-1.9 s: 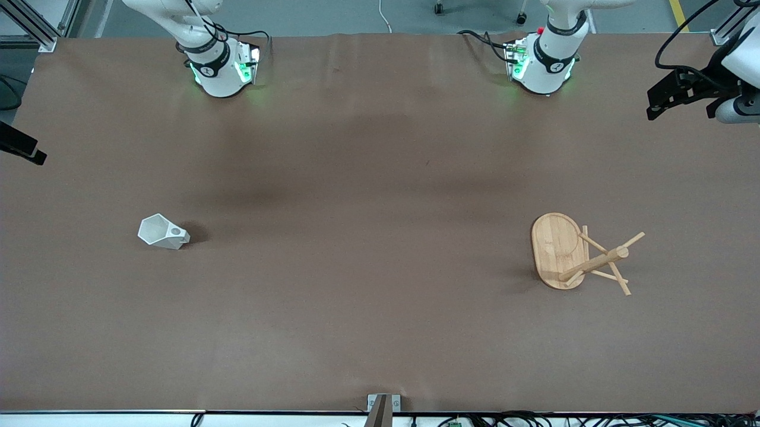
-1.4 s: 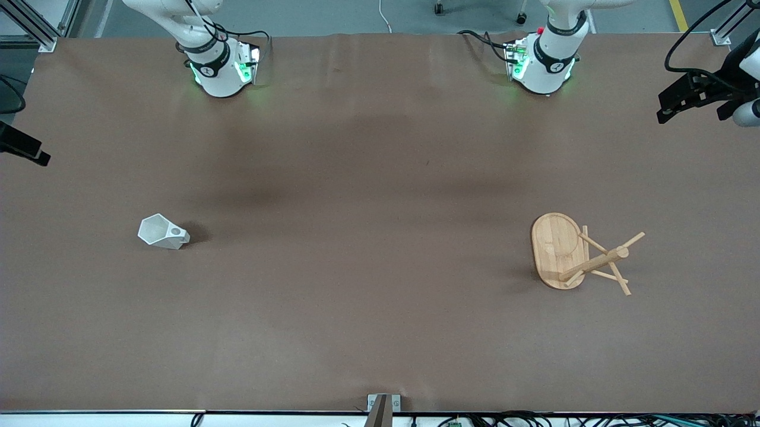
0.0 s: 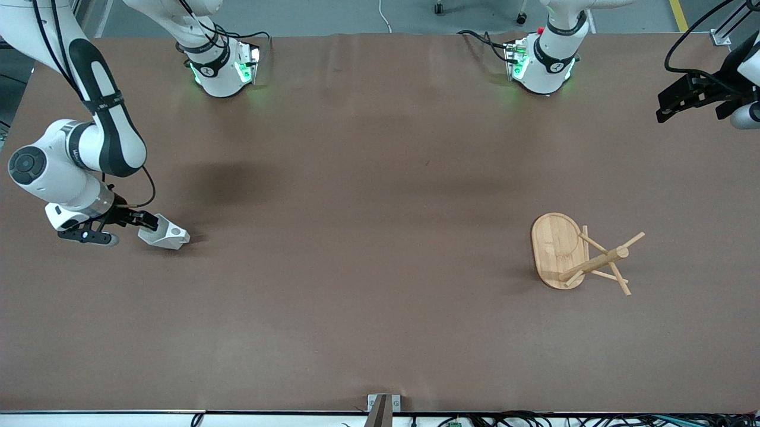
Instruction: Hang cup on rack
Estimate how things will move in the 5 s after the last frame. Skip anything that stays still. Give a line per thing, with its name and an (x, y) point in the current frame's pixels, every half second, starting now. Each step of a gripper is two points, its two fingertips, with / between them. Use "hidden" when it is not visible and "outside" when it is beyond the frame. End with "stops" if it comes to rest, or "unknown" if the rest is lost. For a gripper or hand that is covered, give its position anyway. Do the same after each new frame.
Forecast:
white faceted cup: (163, 231) (163, 231) (160, 230) (158, 225) (182, 219) (241, 201) (285, 181) (303, 170) (321, 158) stops
robot's left gripper: (660, 118)/(715, 115) (643, 140)/(694, 138) (601, 157)/(653, 161) (535, 150)/(584, 163) (467, 129)/(510, 156) (384, 95)/(420, 129) (337, 119)/(364, 156) (327, 120)/(350, 157) (327, 124)/(348, 161) (328, 131)/(345, 166) (331, 138)/(343, 165)
robot's right gripper: (122, 223)/(151, 227) (132, 226)/(151, 229) (142, 229)/(145, 229) (143, 221)/(145, 221) (158, 221)/(160, 221) (231, 204)/(233, 204) (289, 177)/(289, 176) (310, 164)/(311, 163) (317, 159)/(318, 159) stops

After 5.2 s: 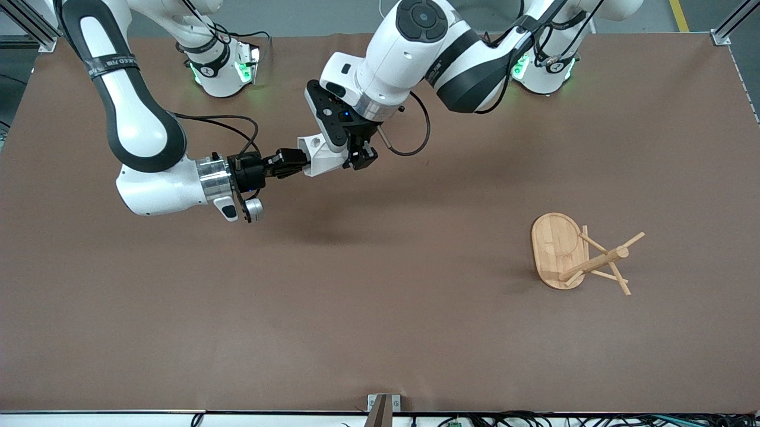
white faceted cup: (323, 153) (361, 173) (416, 197) (489, 223) (522, 231) (541, 232) (559, 234) (570, 236) (580, 240) (583, 263) (583, 261)
robot's left gripper: (333, 137)/(346, 165) (365, 147)/(382, 174) (413, 173)/(438, 195) (488, 201)/(518, 214) (507, 217)/(536, 226) (543, 212)/(571, 221) (550, 213)/(577, 224) (560, 216)/(588, 226) (569, 219)/(596, 228) (567, 220)/(602, 233) (575, 219)/(614, 226)
robot's right gripper: (323, 155)/(323, 154) (300, 167)/(306, 158) (194, 183)/(215, 180) (106, 181)/(146, 179) (17, 160)/(66, 163) (5, 147)/(52, 154) (0, 144)/(49, 151) stops

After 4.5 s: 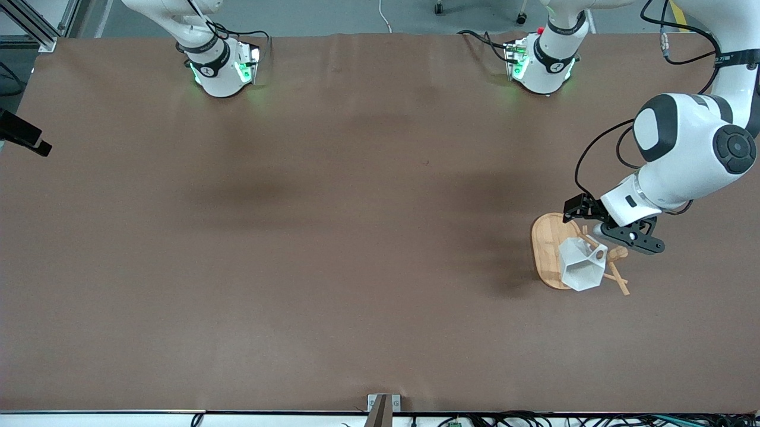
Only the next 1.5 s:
robot's left gripper: (567, 220)/(602, 232) (574, 220)/(612, 228) (602, 188)/(649, 192) (624, 155)/(674, 158)

